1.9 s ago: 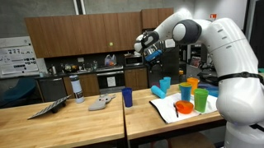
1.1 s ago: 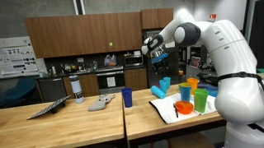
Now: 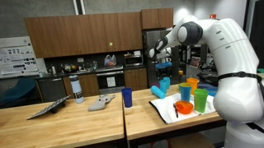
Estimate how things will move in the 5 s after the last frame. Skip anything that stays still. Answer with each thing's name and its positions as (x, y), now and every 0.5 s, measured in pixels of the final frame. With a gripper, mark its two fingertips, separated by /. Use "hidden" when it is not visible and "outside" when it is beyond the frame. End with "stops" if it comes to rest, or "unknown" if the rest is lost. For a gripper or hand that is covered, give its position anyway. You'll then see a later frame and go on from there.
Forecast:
gripper: (170, 79)/(161, 81) (173, 78)/(163, 79) (176, 81)/(167, 82) (175, 81)/(166, 82) (177, 79)/(167, 80) (177, 79)/(168, 80) (174, 76)/(165, 77) (171, 78)/(162, 80) (172, 81)/(163, 83) (174, 82)/(165, 84) (174, 87)/(168, 88)

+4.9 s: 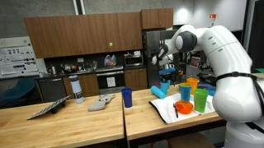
light blue plastic cup: (164, 88) (166, 88) (165, 84) (158, 77) (150, 79) (142, 83) (134, 87) (130, 88) (130, 92) stops
gripper: (175, 86)/(167, 87) (172, 88)/(170, 88) (170, 84)/(169, 84) (163, 76)/(163, 76) (153, 78)/(153, 78) (146, 85)/(145, 85) (138, 87)/(138, 87) (133, 88)/(133, 88) (134, 92)/(134, 92) (134, 92)/(134, 92) (137, 90)/(134, 91)

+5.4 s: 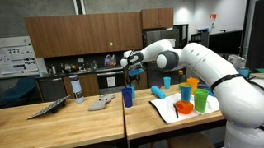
gripper: (138, 85)/(132, 87) (138, 77)/(130, 79) (152, 70)/(143, 71) (157, 72)/(148, 73) (156, 74)/(147, 75) (152, 81)/(143, 81) (152, 81)/(143, 81) (157, 82)/(148, 82) (160, 82)/(152, 81) (156, 83)/(148, 82) (159, 84)/(150, 83)

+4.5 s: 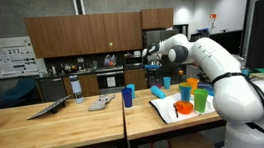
light blue plastic cup: (157, 91) (157, 91) (157, 91) (157, 91) (157, 91) (157, 91) (157, 91) (157, 92) (156, 92) (155, 89) (154, 85)
light blue plastic cup: (158, 92) (158, 92) (158, 92) (158, 92) (158, 92) (158, 92) (158, 93) (158, 93) (157, 94) (156, 91) (154, 87)
gripper: (156, 83)/(148, 82) (159, 84)/(150, 83) (159, 85)/(151, 85) (159, 87)/(151, 86) (160, 87)/(152, 86) (162, 86)/(154, 86) (162, 88)/(154, 88) (161, 90)/(154, 90) (159, 90)/(155, 90) (159, 87)/(157, 87) (157, 81)/(157, 81)

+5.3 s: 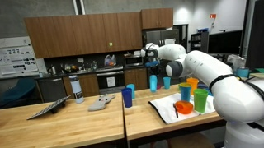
light blue plastic cup: (153, 82) (155, 80) (153, 78) (148, 76) (144, 75) (144, 76) (139, 79) (137, 78) (137, 76) (135, 74) (133, 72)
light blue plastic cup: (153, 84) (156, 82) (154, 80) (148, 78) (145, 78) (144, 82) (141, 87) (140, 87) (141, 87) stops
gripper: (158, 78)/(157, 79) (160, 74)/(159, 75) (156, 72)/(156, 72) (151, 70)/(150, 70) (148, 70)/(147, 70) (147, 71)/(146, 71) (141, 74)/(140, 74) (140, 73)/(139, 74) (139, 68)/(138, 68) (136, 68)/(136, 68) (136, 66)/(135, 66)

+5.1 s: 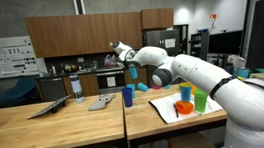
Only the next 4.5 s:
light blue plastic cup: (133, 72) (132, 67) (131, 68) (129, 71) (128, 74) (129, 75) (129, 78) (130, 81) (130, 83) (130, 86)
gripper: (135, 65)/(135, 65) (134, 60)/(133, 60) (132, 61)/(131, 61) (131, 63)/(131, 64) (131, 67)/(131, 67) (131, 68)/(131, 68) (132, 71)/(131, 72) (133, 74)/(132, 74) (133, 77)/(132, 77) (133, 80)/(132, 80)

